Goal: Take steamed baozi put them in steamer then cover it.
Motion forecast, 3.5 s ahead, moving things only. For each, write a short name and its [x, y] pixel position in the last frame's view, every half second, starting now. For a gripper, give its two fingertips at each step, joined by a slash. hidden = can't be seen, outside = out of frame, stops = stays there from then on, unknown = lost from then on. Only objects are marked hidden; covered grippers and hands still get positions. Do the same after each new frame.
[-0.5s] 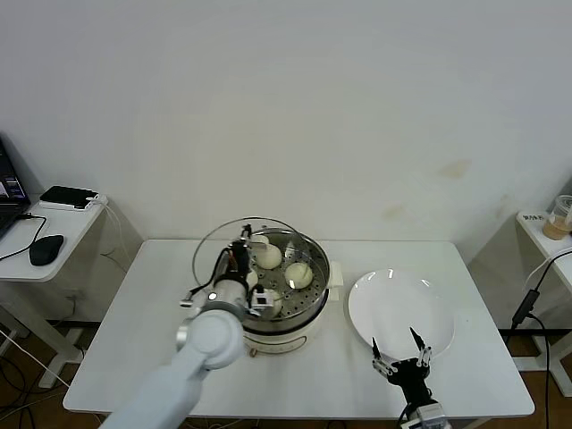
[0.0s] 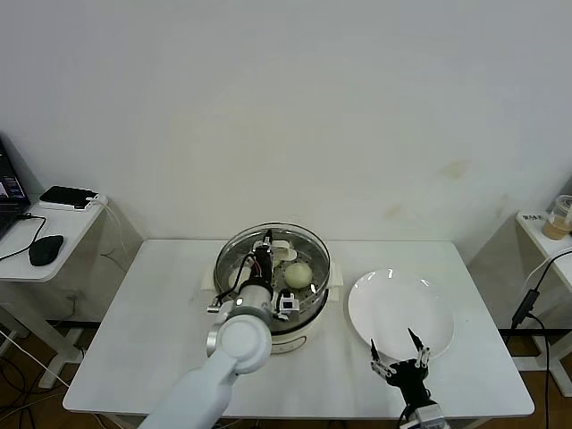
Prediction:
robot's left gripper: [270, 232]/[270, 235] [271, 240]/[271, 242] [270, 239]/[270, 242] [269, 236]/[271, 246] [265, 234]/[269, 260] [237, 250]/[257, 278] [162, 303]/[203, 315] [134, 335]/[177, 336]
robot's right gripper: [410, 329]/[374, 338] [408, 331]/[372, 340] [406, 331]/[371, 340] [404, 331]/[368, 341] [402, 334]/[367, 344] [413, 335]/[377, 344] [416, 344]/[380, 352] [415, 345]/[379, 354]

